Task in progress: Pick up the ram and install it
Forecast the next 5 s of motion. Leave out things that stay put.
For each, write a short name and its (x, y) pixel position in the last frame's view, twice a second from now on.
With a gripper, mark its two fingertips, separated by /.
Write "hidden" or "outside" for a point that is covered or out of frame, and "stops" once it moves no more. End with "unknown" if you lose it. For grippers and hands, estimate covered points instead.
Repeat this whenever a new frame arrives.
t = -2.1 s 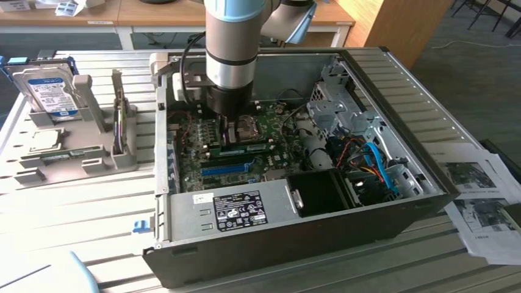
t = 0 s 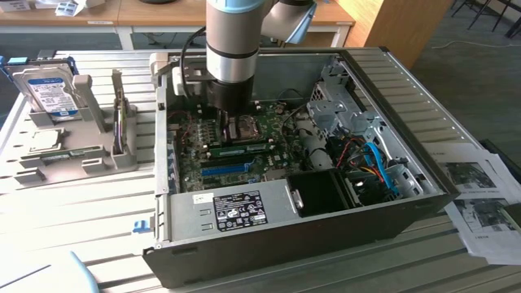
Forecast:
black robot gripper: (226, 146)/(226, 142) (227, 142)/(227, 139) (227, 139)/(227, 136) (228, 136)/(228, 133) (228, 133)/(228, 129) (228, 129)/(228, 126) (228, 125)/(228, 122) (229, 120)/(229, 117) (229, 116)/(229, 113) (229, 112)/(229, 108) (230, 109)/(230, 105)

